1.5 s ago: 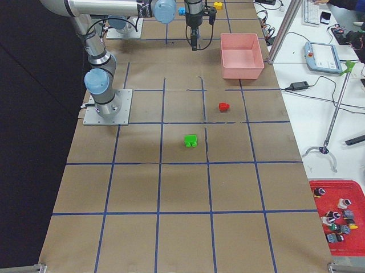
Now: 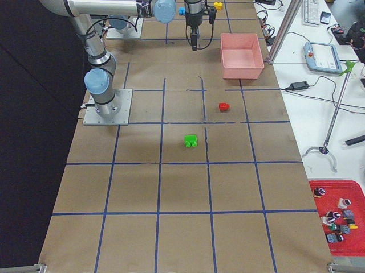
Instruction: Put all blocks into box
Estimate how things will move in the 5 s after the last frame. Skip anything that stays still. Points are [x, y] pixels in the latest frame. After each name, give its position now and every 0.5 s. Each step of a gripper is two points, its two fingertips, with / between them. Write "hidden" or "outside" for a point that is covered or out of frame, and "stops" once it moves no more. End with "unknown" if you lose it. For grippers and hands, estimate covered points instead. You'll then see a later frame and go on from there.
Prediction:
robot's left gripper: outside outside outside outside outside [186, 3]/[186, 8] [187, 9]/[187, 14] [188, 10]/[187, 15] [189, 11]/[188, 16] [189, 13]/[189, 14] [192, 11]/[192, 12]
robot's right gripper: [196, 39]/[195, 51] [196, 40]/[196, 52] [200, 51]/[201, 63] [198, 77]/[201, 91] [198, 107]/[200, 123] [199, 127]/[201, 143] [195, 130]/[196, 144] [192, 132]/[194, 146] [189, 135]/[191, 149] stops

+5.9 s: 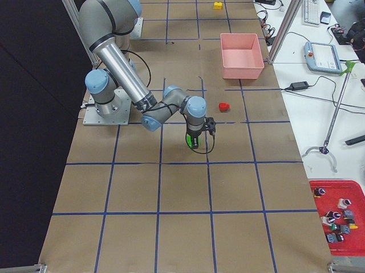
green block: [193, 140] [215, 127] [229, 104] [238, 76] [238, 70] [238, 64] [238, 59] stops
blue block: hidden [233, 5] hidden hidden hidden hidden [239, 48] stops
robot's left gripper: outside [232, 2]/[233, 3] [245, 23]/[246, 24] [244, 35]/[245, 37] [242, 29]/[247, 35] [239, 8]/[243, 13] outside outside outside [226, 3]/[224, 8] [223, 4]/[221, 9]
robot's right gripper: [192, 138]/[194, 148] [211, 130]/[214, 140] [234, 101]/[239, 110] [238, 74]/[243, 83] [240, 49]/[244, 58] [244, 35]/[246, 44] [244, 31]/[247, 44] [242, 35]/[246, 48] [238, 56]/[242, 68] [228, 83]/[231, 95] [224, 97]/[226, 109]

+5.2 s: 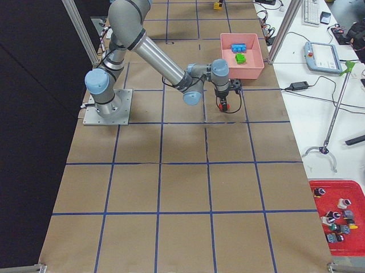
red block: [224, 107] [224, 107] [231, 101] [241, 80] hidden hidden hidden hidden hidden hidden hidden
yellow block: [218, 6] [218, 6] [217, 5] hidden hidden hidden [239, 5] hidden hidden hidden [234, 52]
robot's left gripper: [222, 4]/[221, 8] [219, 6]/[218, 10] [219, 6]/[218, 9] [221, 2]/[220, 5] outside outside [237, 6]/[239, 11] [241, 25]/[244, 30] [240, 35]/[243, 40] [239, 25]/[243, 33] [230, 4]/[232, 11]
robot's right gripper: [222, 99]/[225, 111] [222, 102]/[224, 111] [224, 103]/[225, 108] [240, 83]/[241, 87] [240, 46]/[241, 51] [240, 41]/[242, 46] [243, 35]/[248, 48] [244, 47]/[249, 59] [227, 64]/[230, 77] [203, 54]/[203, 67] [194, 36]/[196, 49]

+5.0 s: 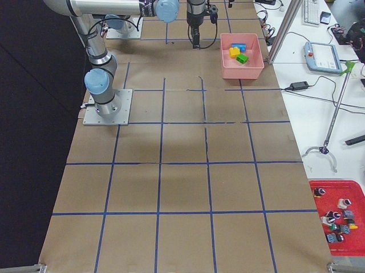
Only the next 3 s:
robot's left gripper: [228, 3]/[230, 10] outside outside stops
robot's right gripper: [194, 36]/[195, 48] [191, 34]/[192, 45] [191, 36]/[191, 47] [192, 40]/[192, 50] [193, 42]/[193, 52] stops

